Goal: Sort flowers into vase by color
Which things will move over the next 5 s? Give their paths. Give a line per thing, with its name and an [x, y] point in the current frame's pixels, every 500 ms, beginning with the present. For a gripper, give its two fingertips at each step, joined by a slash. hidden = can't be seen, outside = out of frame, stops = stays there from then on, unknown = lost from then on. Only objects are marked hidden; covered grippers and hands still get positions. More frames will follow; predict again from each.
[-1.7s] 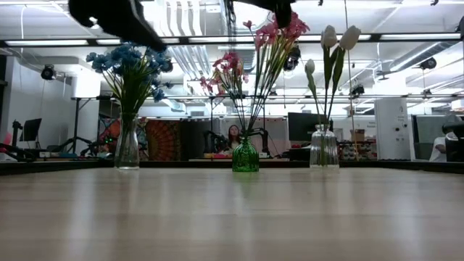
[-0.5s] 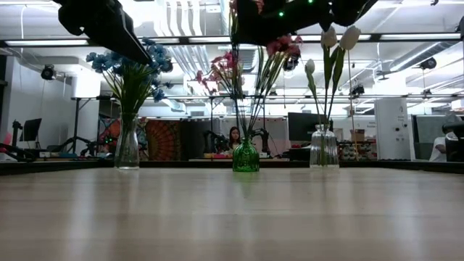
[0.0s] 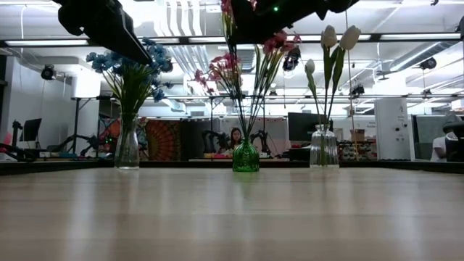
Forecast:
pink flower stem: [236, 51] [236, 54] [236, 57] [237, 61] [232, 73] stops
robot's left gripper: [150, 61]/[147, 63] [150, 61]/[147, 63] [150, 61]/[147, 63] [175, 34]/[174, 33] [178, 39]/[179, 38] [162, 18]/[159, 10] [151, 5]/outside [159, 22]/[151, 13] [160, 30]/[152, 21] [163, 25]/[153, 20] [118, 24]/[106, 18]
robot's right gripper: [232, 41]/[232, 41] [233, 46]/[233, 46] [233, 49]/[234, 49] [233, 51]/[237, 52] [234, 49]/[244, 52] [234, 39]/[245, 42] [230, 16]/[241, 22] [230, 7]/[241, 12] [234, 2]/[244, 7] outside outside

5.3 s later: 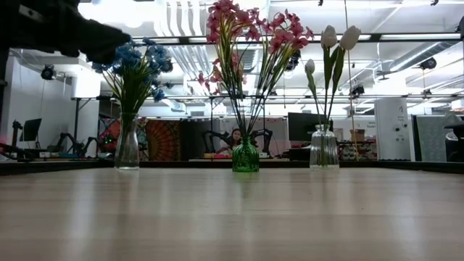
robot's left gripper: [127, 36]/[121, 34] [120, 55]/[120, 55] [117, 64]/[117, 64] [117, 67]/[117, 67] [119, 72]/[119, 72] [135, 100]/[135, 100] [129, 131]/[129, 131] [138, 131]/[138, 131] [158, 123]/[158, 123] [218, 90]/[218, 90] [185, 56]/[185, 56]
robot's right gripper: outside outside outside outside [352, 6]/[347, 22] [364, 6]/[356, 23] [372, 21]/[363, 34] [362, 58]/[360, 64] [362, 59]/[360, 65] stops

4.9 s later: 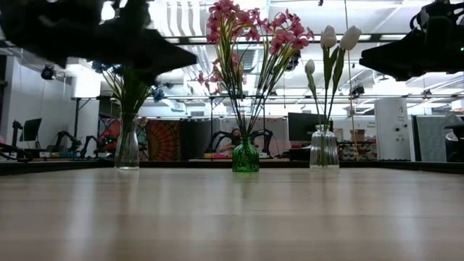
robot's left gripper: [197, 59]/[197, 59] [156, 40]/[156, 40] [111, 56]/[111, 56] [102, 58]/[102, 58] [103, 66]/[103, 66] [104, 61]/[104, 61] stops

